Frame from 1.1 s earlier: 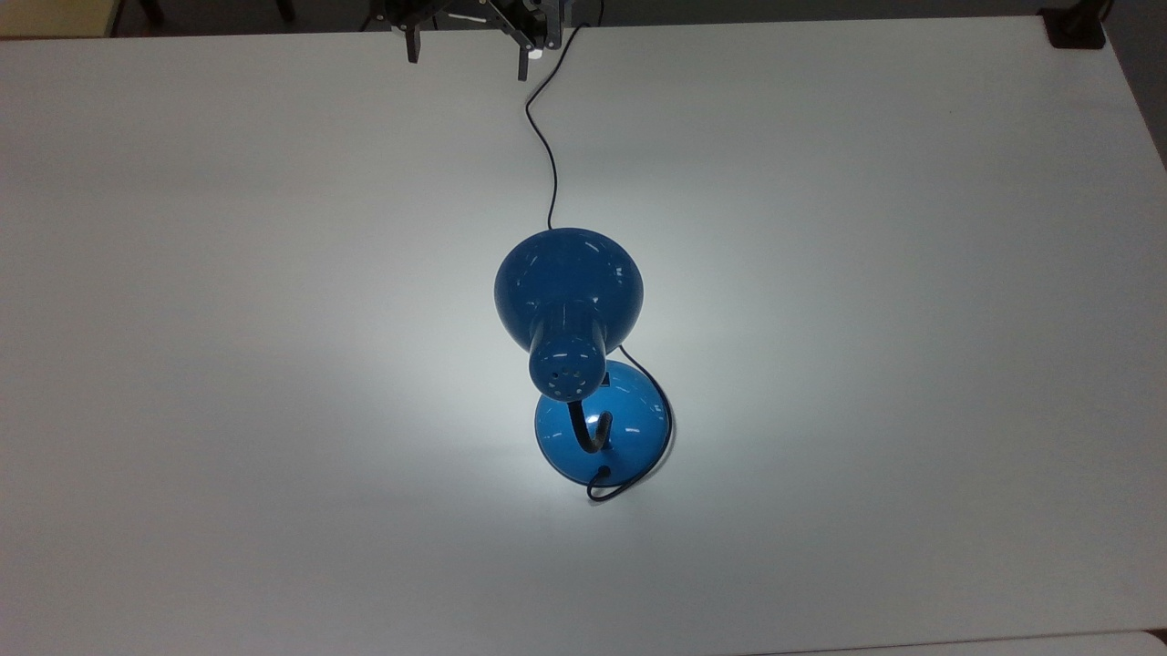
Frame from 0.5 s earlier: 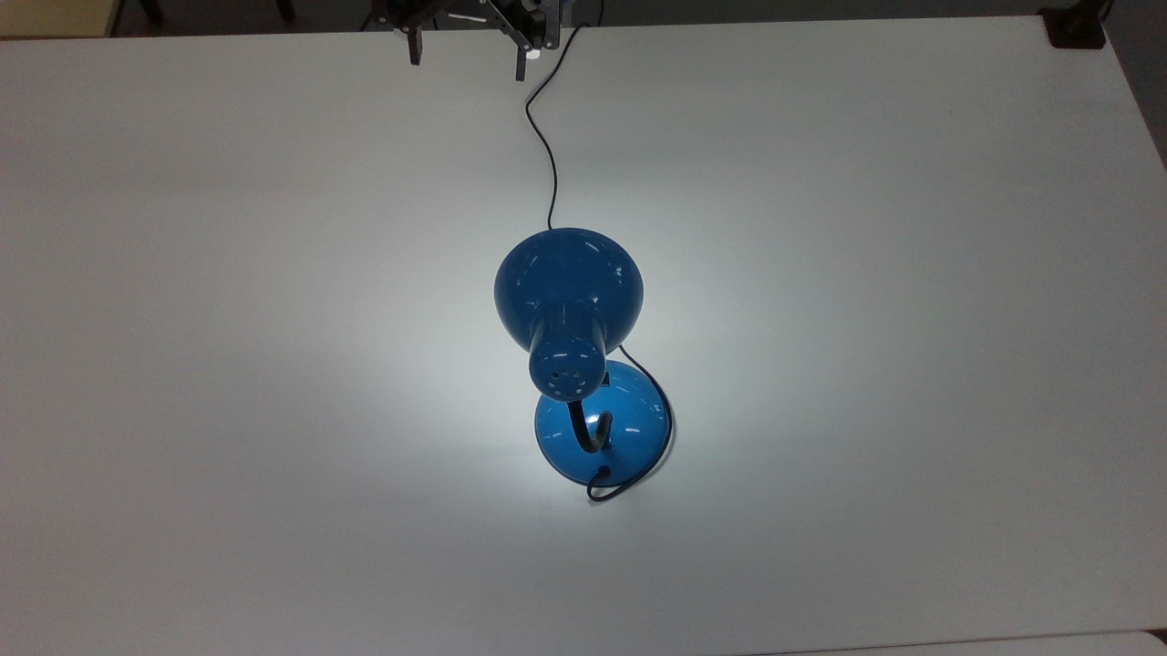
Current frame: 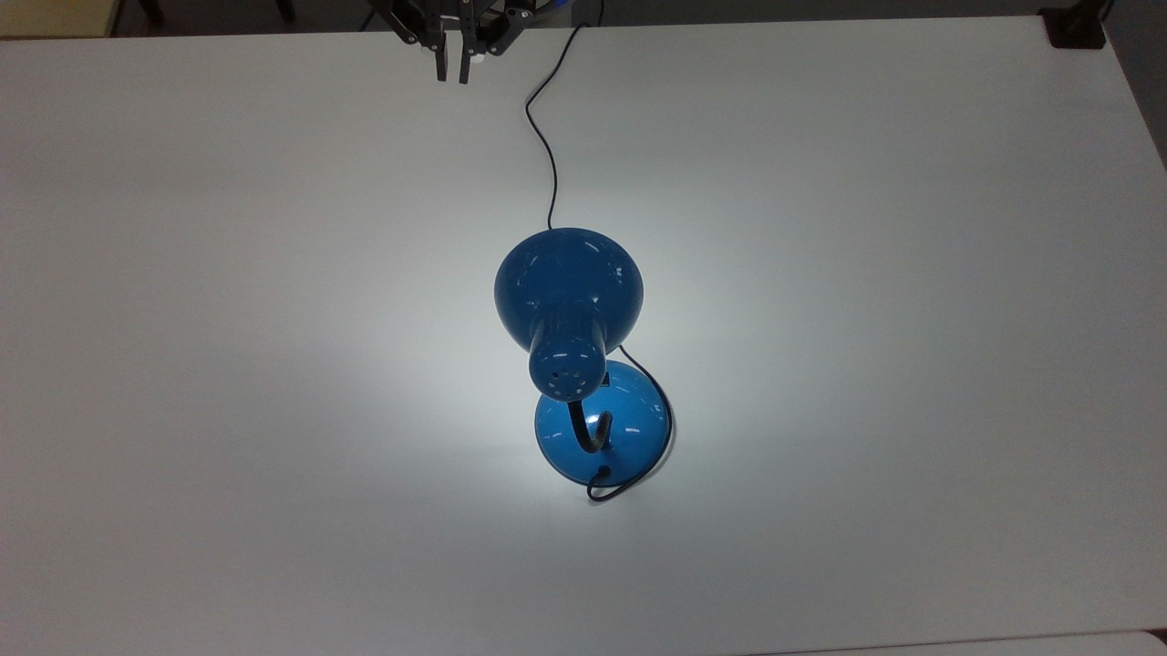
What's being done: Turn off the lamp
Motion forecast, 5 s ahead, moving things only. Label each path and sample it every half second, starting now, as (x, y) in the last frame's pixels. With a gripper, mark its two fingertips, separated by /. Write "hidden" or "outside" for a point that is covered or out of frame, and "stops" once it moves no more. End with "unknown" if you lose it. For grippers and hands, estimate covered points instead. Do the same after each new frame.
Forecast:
gripper: (444, 79)/(462, 81) (453, 80)/(453, 80) (475, 102)/(476, 103) (541, 211)/(542, 211) (583, 287)/(584, 287) (609, 336)/(609, 336) (613, 359)/(614, 359) (612, 375)/(613, 375) (613, 372)/(614, 372) (601, 340)/(603, 340) (571, 239)/(576, 239)

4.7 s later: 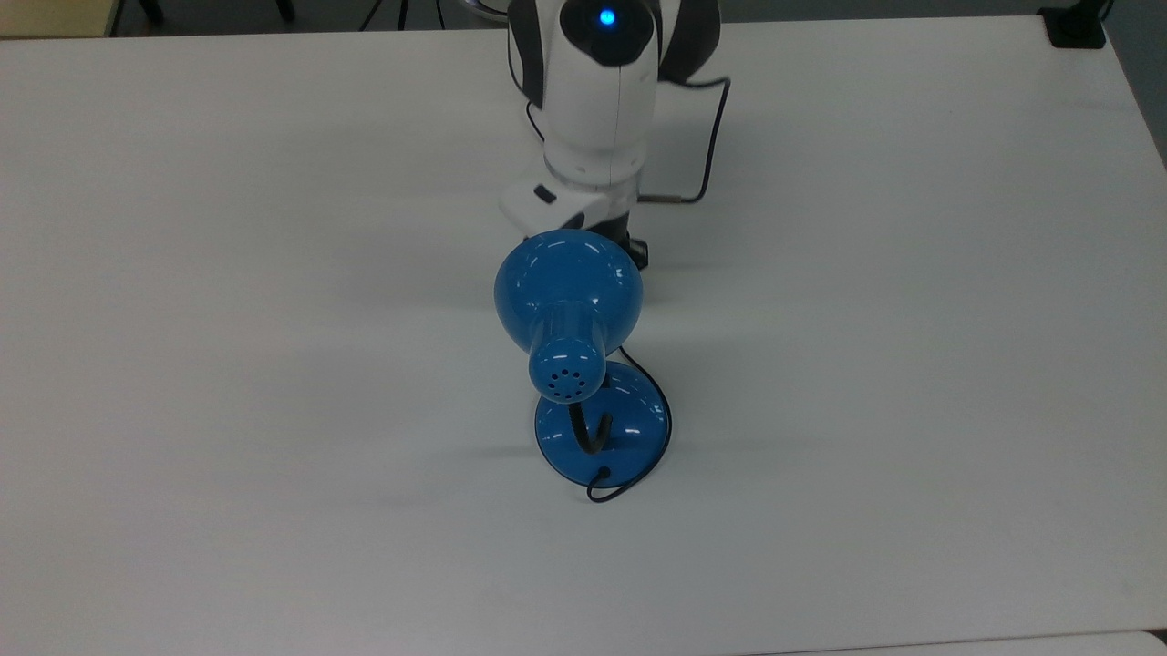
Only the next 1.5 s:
gripper: (588, 302)/(591, 302) (556, 184)/(564, 185) (480, 95)/(538, 104) (449, 67)/(548, 81)

